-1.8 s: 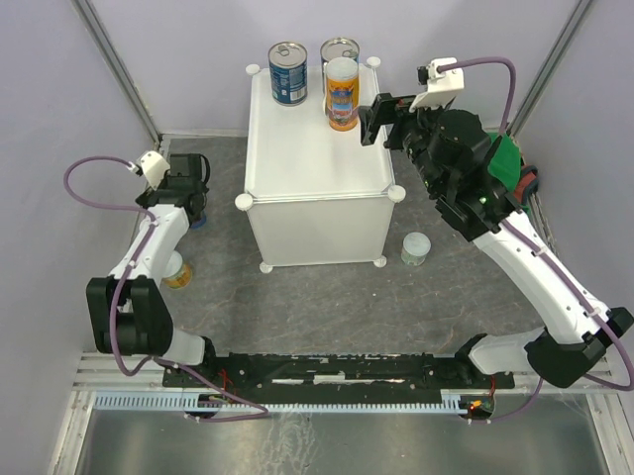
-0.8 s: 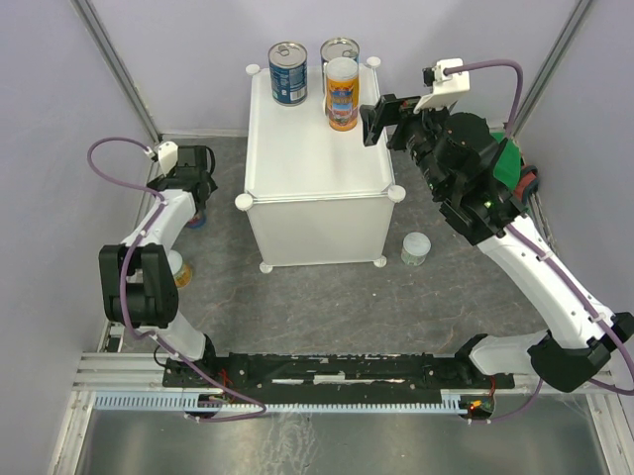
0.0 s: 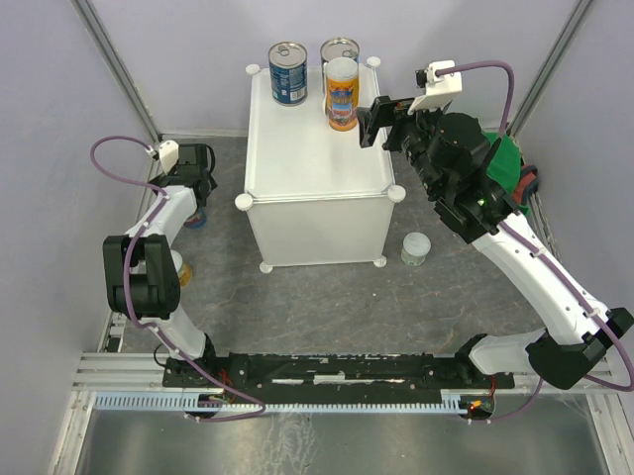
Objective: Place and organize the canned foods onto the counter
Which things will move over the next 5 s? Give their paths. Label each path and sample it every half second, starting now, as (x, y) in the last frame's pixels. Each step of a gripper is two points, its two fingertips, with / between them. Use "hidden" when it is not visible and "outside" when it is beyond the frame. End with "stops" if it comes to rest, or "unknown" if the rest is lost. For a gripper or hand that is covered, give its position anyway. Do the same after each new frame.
tall blue canister with white lid: (189, 203) (190, 202) (194, 203) (207, 210) (211, 212) (201, 192) (198, 162) (204, 133) (216, 111) (243, 103) (274, 104)
robot's left gripper: (172, 206)/(197, 188) (175, 205)/(195, 190) (179, 206)/(198, 192) (196, 212)/(218, 201) (194, 211)/(218, 202) (185, 197)/(210, 187) (167, 156)/(194, 144) (179, 127)/(207, 116) (187, 95)/(217, 86) (221, 86)/(251, 82) (254, 87)/(284, 87)
robot's right gripper: (359, 109)/(401, 102) (358, 110)/(400, 103) (358, 112)/(400, 105) (359, 117)/(401, 109) (364, 122)/(407, 115) (368, 123)/(412, 115) (372, 122)/(416, 114) (368, 115)/(412, 106) (368, 112)/(413, 103) (370, 111)/(415, 102) (380, 110)/(427, 103)

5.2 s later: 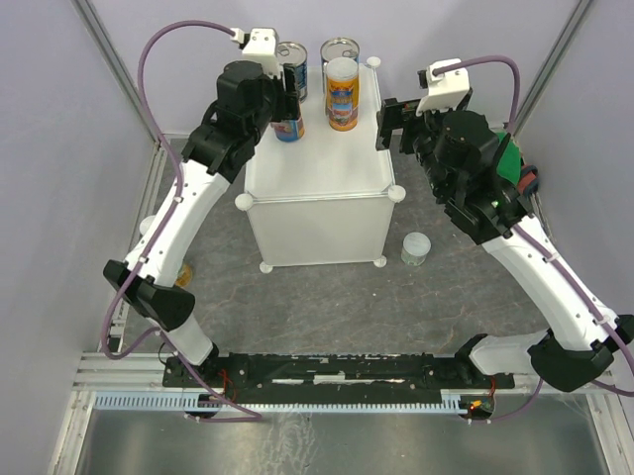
robot's left gripper: (268, 90)/(297, 92) (273, 89)/(303, 92) (273, 86)/(302, 89) (274, 85)/(304, 88) (265, 82)/(304, 83) (249, 70)/(293, 67) (174, 101)/(212, 74) (151, 197)/(170, 164) (163, 234)/(178, 204) (165, 255)/(174, 226) (155, 258)/(161, 228)
robot's right gripper: (380, 112)/(426, 104) (382, 117)/(428, 108) (381, 117)/(427, 109) (381, 118)/(427, 110) (381, 121)/(427, 113) (384, 121)/(430, 113) (384, 121)/(429, 113) (369, 124)/(412, 116) (361, 66)/(395, 65) (340, 66)/(362, 77) (330, 63)/(349, 77)

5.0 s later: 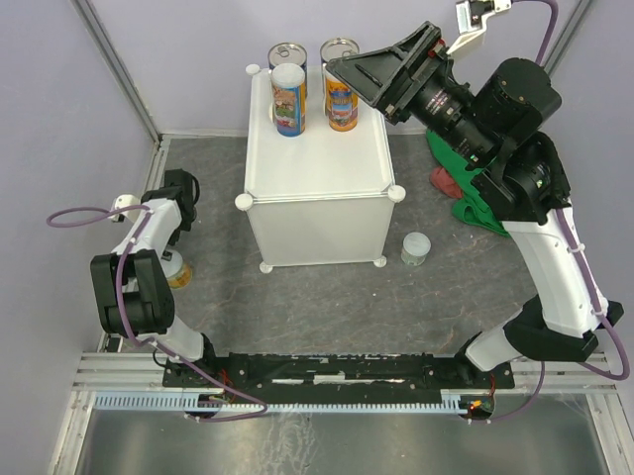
robot's left gripper: (155, 258)/(161, 228) (154, 252)/(162, 222) (149, 248)/(159, 219) (144, 245)/(158, 218) (147, 241)/(163, 215) (151, 243)/(167, 218) (148, 245)/(164, 221) (142, 245)/(157, 220) (141, 239)/(155, 214) (145, 236)/(157, 215) (149, 234)/(161, 214)
robot's right gripper: (330, 62)/(349, 77) (324, 55)/(342, 70) (310, 84)/(336, 93) (307, 104)/(336, 109) (311, 109)/(342, 111) stops

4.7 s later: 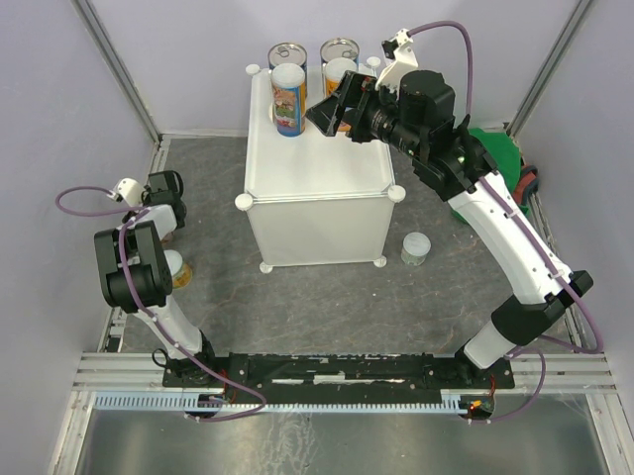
small orange printed can with white lid: (157, 233) (165, 223) (175, 202) (181, 168) (188, 140) (213, 115) (263, 110) (285, 122) (282, 131) (283, 134) (284, 136)
robot's left gripper: (146, 234)/(158, 215) (153, 231)/(165, 211) (157, 211)/(170, 190) (163, 172)/(182, 152) (156, 138)/(181, 121) (191, 106)/(220, 100) (247, 94)/(276, 102) (274, 105)/(303, 119) (271, 116)/(299, 129) (273, 118)/(301, 131) (276, 121)/(303, 134)
robot's right gripper: (309, 112)/(341, 115) (306, 117)/(338, 120) (313, 129)/(345, 128) (322, 131)/(356, 129) (325, 127)/(359, 126) (334, 122)/(370, 122) (354, 125)/(392, 127) (383, 137)/(424, 140) (417, 166)/(458, 173) (426, 198)/(466, 204) (424, 221)/(462, 226)

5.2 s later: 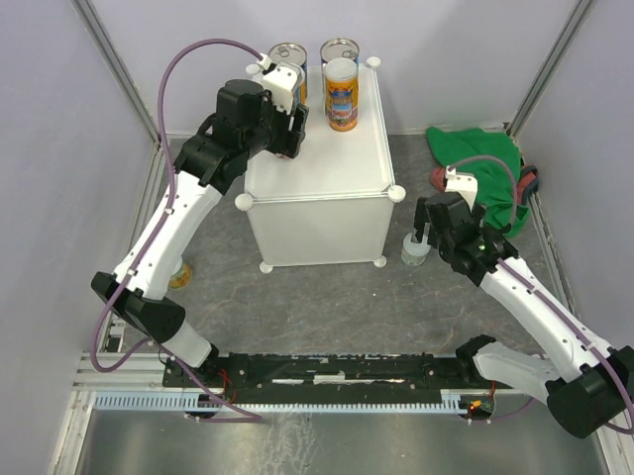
small pale green can with white lid: (415, 248) (415, 248) (415, 248) (415, 248) (415, 248) (415, 248) (415, 248) (415, 248) (415, 248) (423, 251) (431, 227)
robot's left gripper: (276, 122)/(303, 135) (276, 123)/(303, 136) (274, 123)/(304, 136) (270, 120)/(306, 134) (253, 105)/(294, 115) (206, 124)/(249, 119) (202, 133)/(244, 125) (202, 137)/(242, 130) (201, 143)/(241, 137) (197, 149)/(237, 142) (198, 154)/(238, 146)
robot's right gripper: (422, 228)/(460, 232) (421, 238)/(459, 242) (421, 245)/(457, 249) (420, 248)/(456, 252) (414, 251)/(449, 255) (406, 251)/(440, 255) (401, 249)/(434, 252) (401, 249)/(433, 252) (403, 247)/(431, 251) (410, 250)/(435, 253) (419, 224)/(447, 227)

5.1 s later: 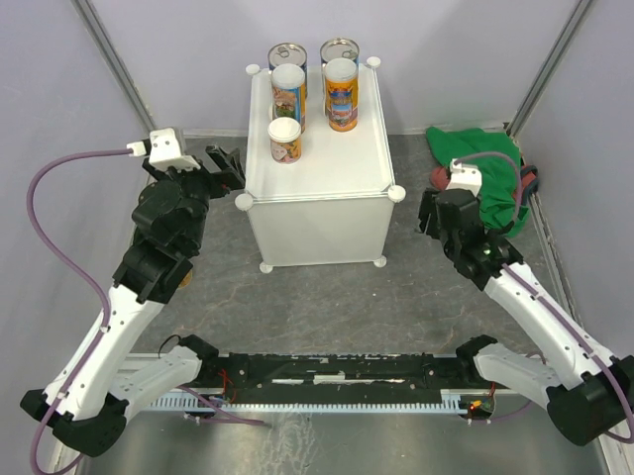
small pale green can with white lid: (434, 220) hidden hidden (363, 138) (346, 141) stops
robot's left gripper: (197, 156)/(236, 148) (198, 158)/(237, 151) (201, 158)/(240, 151) (205, 157)/(244, 151) (203, 163)/(242, 157) (204, 165)/(243, 159) (207, 166)/(246, 161) (202, 172)/(241, 166) (198, 181)/(238, 175) (191, 200)/(229, 189) (181, 224)/(218, 212)
robot's right gripper: (422, 214)/(451, 217) (427, 162)/(459, 166) (404, 128)/(436, 130) (351, 130)/(382, 126) (333, 139)/(363, 133) (329, 138)/(359, 131) (327, 138)/(360, 131) (325, 137)/(364, 128) (324, 131)/(363, 123) (326, 124)/(366, 115) (326, 117)/(367, 109)

